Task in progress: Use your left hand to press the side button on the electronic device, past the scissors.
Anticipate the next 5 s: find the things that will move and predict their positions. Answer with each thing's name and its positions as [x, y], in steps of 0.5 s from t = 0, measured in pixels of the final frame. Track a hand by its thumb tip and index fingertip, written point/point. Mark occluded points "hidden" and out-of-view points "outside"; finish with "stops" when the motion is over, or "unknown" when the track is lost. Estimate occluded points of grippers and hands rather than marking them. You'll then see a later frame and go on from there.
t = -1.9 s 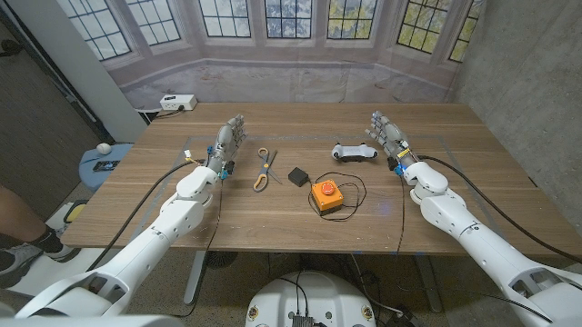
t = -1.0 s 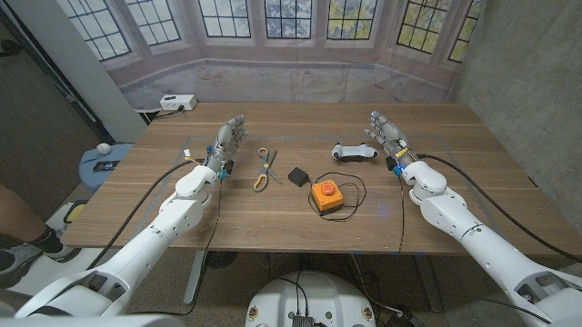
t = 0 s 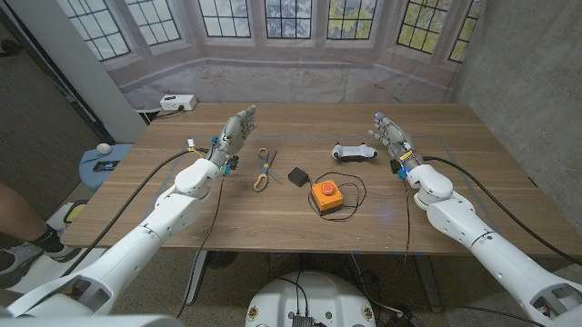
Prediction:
left robot hand: [255, 124]/[254, 106] [259, 121]/[262, 103] [265, 119]/[268, 102] [273, 121]/[278, 106] [282, 124]/[289, 111] [294, 130]/[301, 119] [305, 139]/[312, 127] [313, 148]/[322, 136] [318, 156]/[328, 145] [321, 161]/[333, 154] [323, 165]/[332, 161]
right robot hand: [368, 132]/[377, 114] [370, 133]/[379, 114] [369, 134]/[377, 116] [369, 134]/[377, 117] [369, 134]/[377, 117] [372, 134]/[380, 117] [374, 135]/[381, 118] [376, 136]/[383, 119] [378, 137]/[384, 120] [380, 139]/[387, 122] [382, 137]/[389, 121]

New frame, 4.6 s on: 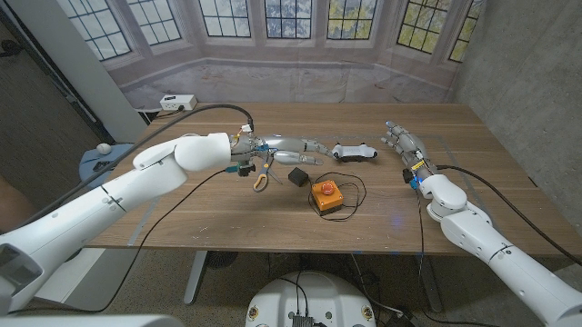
left robot hand: [322, 163]/[334, 156] [324, 165]/[332, 162] [325, 168]/[330, 168] [325, 168]/[327, 172] [324, 167]/[324, 175] [324, 166]/[320, 178] [326, 167]/[321, 179] [328, 168]/[322, 179] [329, 169]/[322, 182] [330, 170]/[324, 184] [332, 171]/[325, 187]
right robot hand: [381, 139]/[387, 123] [383, 137]/[390, 121] [384, 135]/[392, 118] [386, 134]/[394, 118] [387, 134]/[396, 118] [389, 134]/[397, 117] [391, 135]/[399, 118] [392, 136]/[401, 119] [394, 137]/[402, 120] stops

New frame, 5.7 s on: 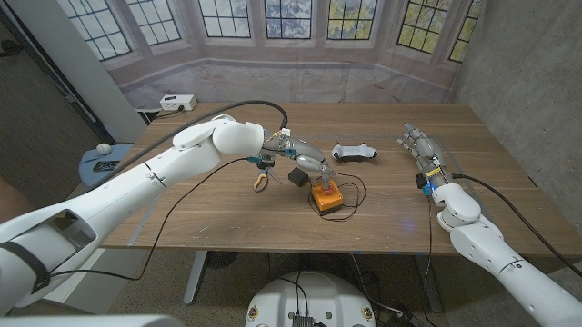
right robot hand: [397, 140]/[406, 124] [398, 143]/[408, 126] [399, 144]/[409, 128] [400, 145]/[410, 129] [400, 146]/[410, 130] [401, 148]/[411, 131] [403, 151]/[412, 134] [404, 153]/[413, 137] [405, 154]/[414, 138] [404, 152]/[414, 136] [403, 149]/[413, 132]

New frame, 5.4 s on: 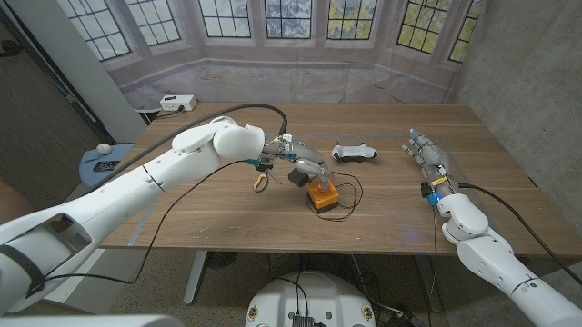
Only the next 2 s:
left robot hand: [333, 175]/[325, 187] [329, 169]/[322, 183] [328, 162]/[322, 176] [324, 155]/[320, 168] [321, 150]/[318, 161]

